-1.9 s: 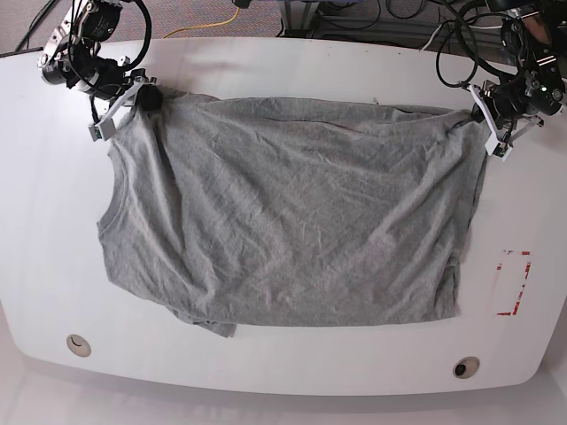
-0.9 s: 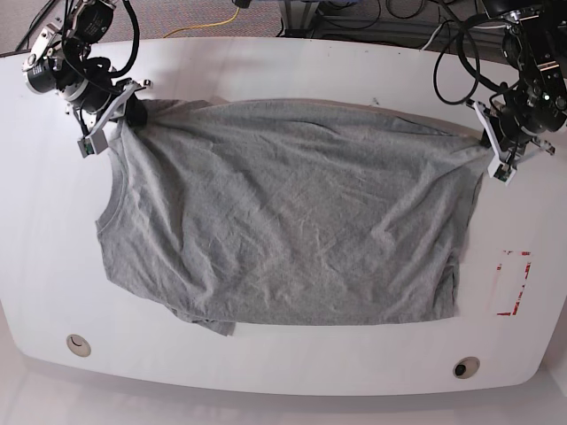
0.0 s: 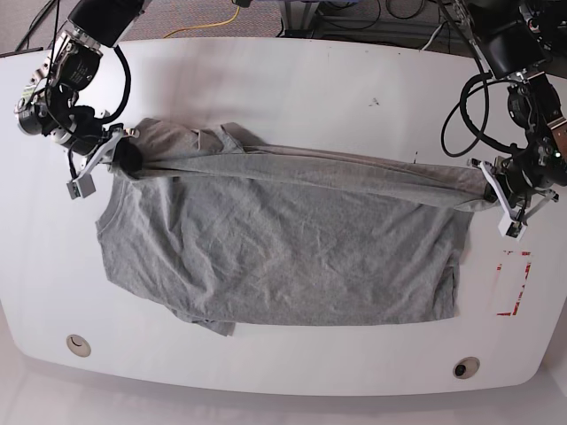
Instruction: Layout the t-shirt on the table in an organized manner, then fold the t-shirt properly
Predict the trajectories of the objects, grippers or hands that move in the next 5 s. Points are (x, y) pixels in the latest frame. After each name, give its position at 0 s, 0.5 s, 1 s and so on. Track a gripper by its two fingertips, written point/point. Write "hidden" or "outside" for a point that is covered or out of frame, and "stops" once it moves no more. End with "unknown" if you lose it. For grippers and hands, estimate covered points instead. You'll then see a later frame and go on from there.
robot's left gripper: (488, 204)/(487, 203) (472, 221)/(471, 221) (454, 229)/(453, 229) (446, 237)/(445, 236) (451, 230)/(450, 230) (461, 232)/(460, 231) (468, 234)/(454, 230) (487, 251)/(460, 242) (502, 275)/(473, 265) (495, 267)/(466, 257) (490, 261)/(461, 251)
robot's right gripper: (136, 172)/(134, 172) (135, 197)/(134, 197) (140, 199)/(139, 198) (129, 208)/(128, 208) (135, 210)/(128, 210) (132, 210)/(119, 209) (132, 211)/(102, 209) (114, 226)/(79, 229) (129, 181)/(94, 184) (150, 164)/(116, 165) (157, 150)/(125, 148)

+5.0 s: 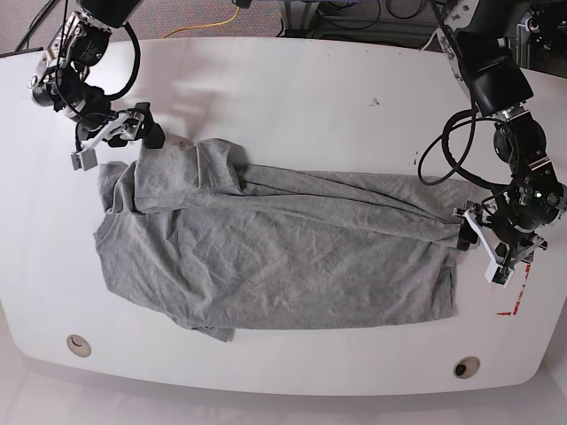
robot's left gripper: (490, 261)/(461, 251) (489, 255)/(460, 244) (489, 255)/(460, 245) (489, 255)/(460, 244) (489, 254)/(460, 244) (488, 248)/(459, 237) (489, 243)/(460, 233) (487, 235)/(459, 225) stops
robot's right gripper: (157, 150)/(125, 148) (177, 151)/(146, 152) (171, 151)/(155, 151) (166, 150)/(166, 150) (173, 177)/(173, 178) (187, 237)/(186, 237) (202, 267)/(201, 267) (183, 286)/(182, 286) (174, 287)/(152, 283) (160, 268)/(129, 273) (149, 218)/(115, 231)

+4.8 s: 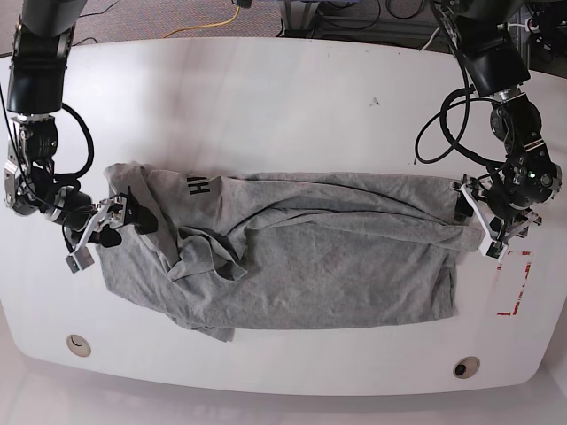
grey t-shirt: (278, 248) (278, 248) (278, 248) (278, 248) (277, 247) (276, 246) (274, 244) (274, 244) (274, 244) (272, 244) (269, 232)
robot's left gripper: (486, 234)/(458, 224) (486, 234)/(458, 224) (485, 228)/(457, 218) (485, 224)/(456, 213) (484, 225)/(456, 214) (489, 220)/(461, 209) (500, 223)/(471, 214) (479, 201)/(452, 194) (462, 207)/(436, 199) (455, 207)/(445, 204) (451, 192)/(449, 192)
robot's right gripper: (154, 236)/(122, 247) (155, 204)/(119, 218) (155, 210)/(133, 217) (142, 213)/(142, 213) (114, 208)/(114, 208) (110, 204)/(109, 204) (106, 202)/(105, 202) (107, 201)/(106, 202) (112, 198)/(111, 198) (104, 197)/(104, 197) (100, 182)/(99, 182)

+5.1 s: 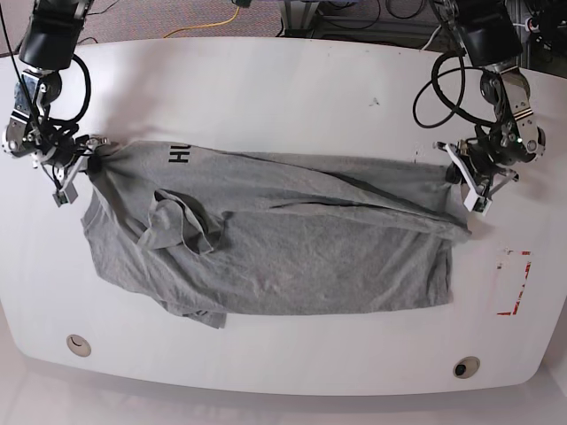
grey t-shirt: (268, 228) (275, 196) (274, 158) (282, 146) (285, 141) stops
robot's left gripper: (452, 183)/(451, 183) (469, 141)/(467, 140) (472, 109)/(471, 108) (488, 91)/(487, 90) (507, 93)/(489, 83) (523, 102)/(499, 88) (539, 138)/(514, 125) (546, 182)/(520, 170) (545, 184)/(519, 172) (539, 178)/(514, 166) (526, 188)/(500, 175)
robot's right gripper: (97, 174)/(96, 175) (90, 147)/(89, 147) (81, 111)/(80, 111) (86, 98)/(85, 98) (89, 97)/(88, 98) (98, 93)/(62, 104) (87, 122)/(42, 137) (134, 130)/(90, 146) (164, 102)/(120, 114) (179, 96)/(139, 109) (166, 107)/(155, 110)

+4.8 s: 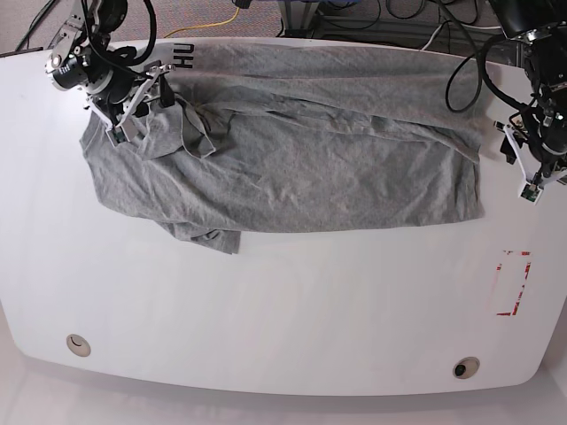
robot's left gripper: (535, 179)/(509, 166) (524, 181)/(499, 169) (524, 180)/(499, 167) (524, 180)/(499, 167) (522, 172)/(498, 160) (522, 173)/(498, 161) (522, 173)/(498, 161) (514, 177)/(490, 164) stops
robot's right gripper: (168, 106)/(148, 113) (174, 107)/(164, 110) (171, 104)/(169, 105) (169, 116)/(168, 117) (165, 147)/(163, 148) (185, 110)/(145, 127) (185, 100)/(147, 115) (187, 99)/(151, 112) (180, 102)/(158, 109) (170, 107)/(169, 107) (166, 138)/(165, 138)

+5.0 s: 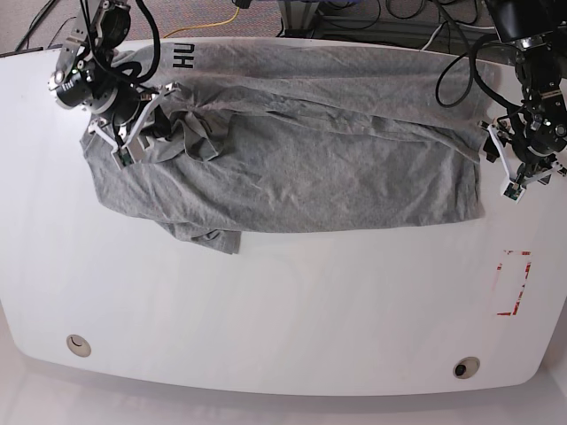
robot's left gripper: (515, 177)/(490, 164) (515, 177)/(491, 164) (515, 177)/(491, 164) (515, 180)/(491, 167) (513, 228)/(487, 218) (495, 235)/(469, 224) (495, 234)/(469, 222) (496, 234)/(470, 223) (496, 221)/(471, 213) (482, 226)/(458, 221) (476, 225)/(453, 221)
robot's right gripper: (166, 138)/(165, 138) (161, 191)/(160, 191) (177, 192)/(154, 198) (150, 215)/(105, 228) (112, 213)/(75, 211) (121, 226)/(88, 221) (128, 219)/(96, 212) (132, 213)/(114, 209) (128, 205)/(124, 204) stops

